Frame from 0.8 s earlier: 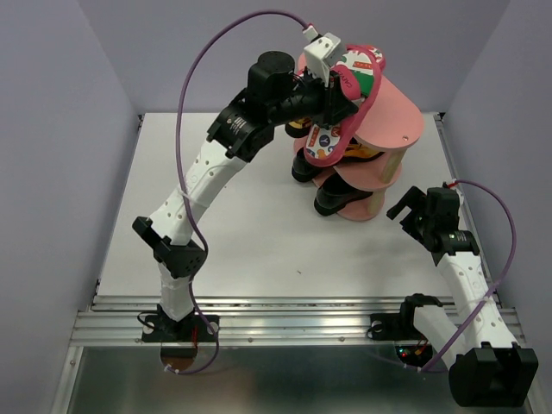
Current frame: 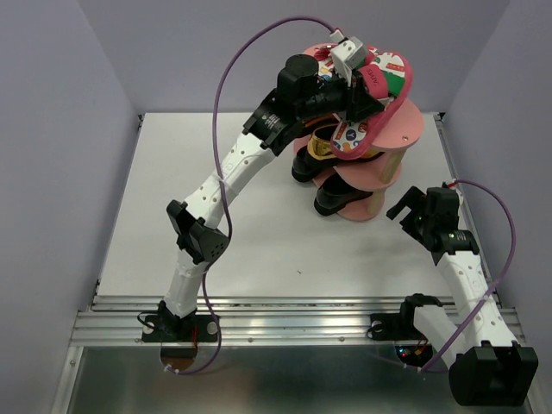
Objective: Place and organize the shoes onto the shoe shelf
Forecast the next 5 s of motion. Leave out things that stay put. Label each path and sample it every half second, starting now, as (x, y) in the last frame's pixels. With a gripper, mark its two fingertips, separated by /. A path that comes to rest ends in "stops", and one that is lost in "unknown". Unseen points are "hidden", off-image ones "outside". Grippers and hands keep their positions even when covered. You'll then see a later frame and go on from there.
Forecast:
robot's left gripper: (382, 103)/(383, 104) (377, 89)/(391, 101) (374, 81)/(382, 88) (365, 93)/(365, 93) (349, 134)/(349, 134) (358, 145)/(358, 145) (358, 142)/(358, 142) (358, 142)/(358, 142) (354, 137)/(354, 137) (353, 143)/(353, 143) (345, 135)/(345, 135)

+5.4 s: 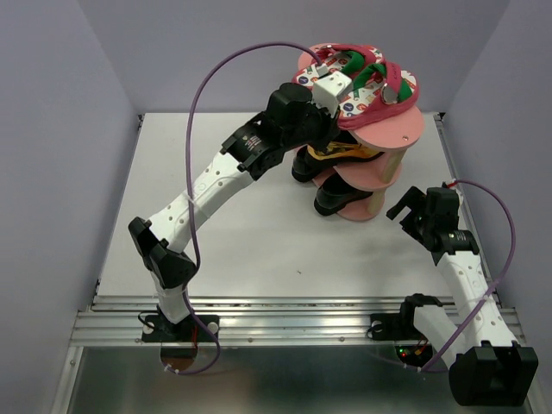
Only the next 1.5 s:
robot's left gripper: (339, 129)/(339, 129) (301, 113)/(309, 117) (262, 109)/(293, 117) (225, 109)/(260, 112)
robot's right gripper: (389, 211)/(412, 230) (389, 211)/(412, 230) (391, 210)/(414, 229) (425, 179)/(450, 202)

